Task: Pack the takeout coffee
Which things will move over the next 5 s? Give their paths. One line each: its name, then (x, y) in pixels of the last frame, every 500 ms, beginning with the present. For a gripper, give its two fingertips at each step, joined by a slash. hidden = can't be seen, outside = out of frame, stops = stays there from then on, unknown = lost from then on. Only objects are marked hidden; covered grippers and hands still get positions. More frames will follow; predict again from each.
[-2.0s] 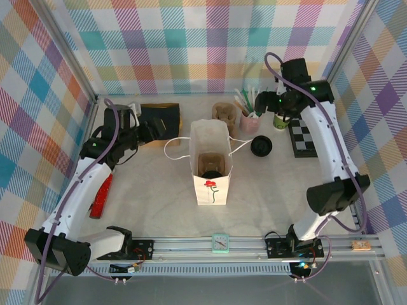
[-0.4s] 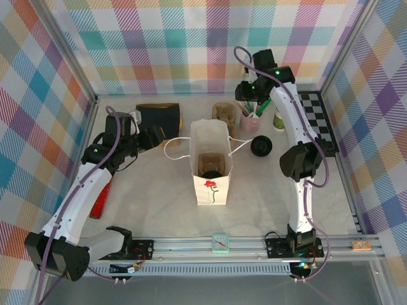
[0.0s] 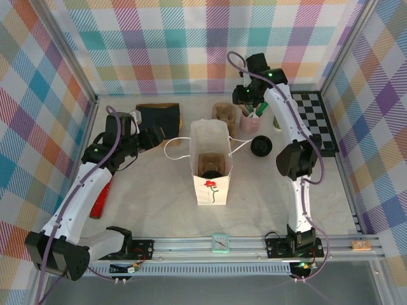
robot's right gripper: (236, 101)/(245, 101) (236, 100)/(244, 100) (236, 98)/(241, 98) (239, 97)/(239, 97) (240, 98)/(240, 98) (247, 89)/(247, 89) (252, 88)/(252, 88) (256, 84)/(256, 84) (255, 88)/(256, 88) (257, 99)/(257, 99) (255, 107)/(260, 106)

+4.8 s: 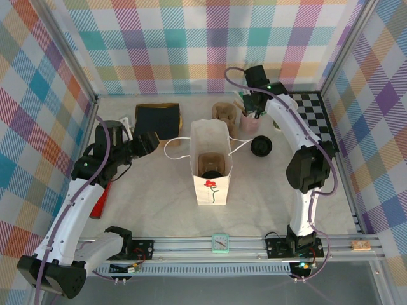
robot's right gripper: (256, 105)/(256, 105) (253, 107)/(263, 105) (254, 104)/(264, 102) (262, 100)/(271, 99) (258, 105)/(266, 105) (258, 108)/(263, 109) (261, 108)/(261, 108) (268, 97)/(268, 97) (266, 99)/(266, 99) (265, 101)/(266, 101) (264, 97)/(265, 97)

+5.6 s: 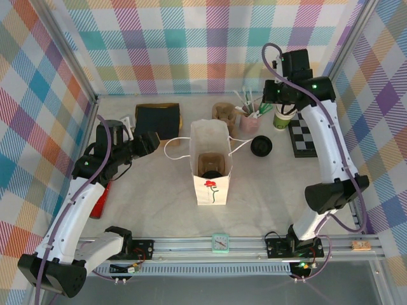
white paper-wrapped straw: (259, 100) (263, 90) (250, 93) (231, 113) (222, 125) (216, 134) (209, 142) (208, 146) (209, 148) (209, 151) (209, 152)
robot's right gripper: (268, 93)/(269, 93) (278, 89)/(279, 89) (274, 92)/(275, 92) (248, 108)/(249, 108) (235, 121)/(236, 121) (220, 127)/(220, 127) (215, 131)/(215, 131) (212, 133)/(212, 133) (212, 135)/(212, 135) (209, 138)/(210, 137) (208, 140)/(210, 139)

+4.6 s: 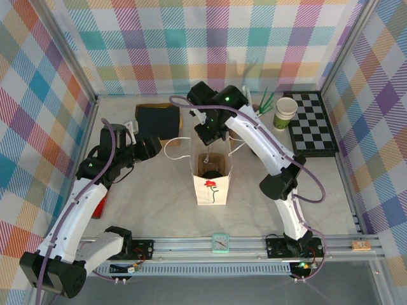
white paper-wrapped straw: (209, 151) (209, 152) (213, 157) (218, 164) (218, 170) stops
robot's left gripper: (145, 148)/(158, 143) (144, 147)/(158, 143) (144, 147)/(158, 143) (145, 148)/(158, 143) (147, 145)/(161, 140) (152, 137)/(166, 133) (163, 126)/(175, 123) (166, 121)/(176, 121) (168, 122)/(178, 122) (171, 123)/(181, 123) (172, 123)/(180, 123)
robot's right gripper: (209, 138)/(210, 138) (208, 139)/(210, 138) (207, 137)/(213, 133) (210, 126)/(219, 121) (224, 120)/(242, 112) (246, 125)/(267, 121) (257, 135)/(277, 135) (257, 138)/(275, 139) stops

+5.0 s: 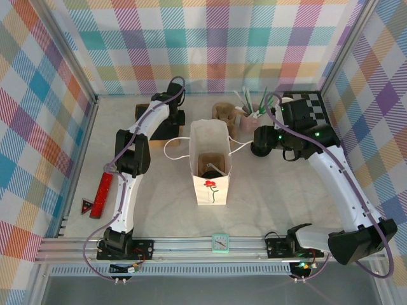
black napkin: (158, 123) (158, 123) (159, 122) (160, 121) (161, 121) (163, 119) stops
robot's left gripper: (172, 123)/(180, 123) (173, 125)/(178, 125) (176, 125)/(176, 125) (176, 124)/(176, 124) (175, 117)/(175, 117) (180, 119)/(180, 119) (177, 113)/(178, 113) (163, 114)/(163, 114) (150, 117)/(153, 115) (141, 114)/(149, 111) (151, 109)/(162, 106)

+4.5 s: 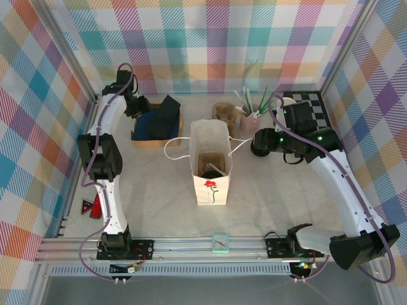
black napkin: (163, 118) (163, 118) (163, 118) (163, 118) (164, 119) (165, 119) (166, 119) (165, 116) (163, 112) (162, 108) (171, 97)
robot's left gripper: (142, 114)/(149, 111) (151, 109)/(162, 106) (152, 112)/(164, 110) (145, 113)/(159, 112) (165, 108)/(179, 110) (164, 115)/(177, 117) (168, 116)/(174, 117) (171, 115)/(171, 115) (166, 100)/(166, 100) (162, 93)/(162, 93) (162, 77)/(163, 77)

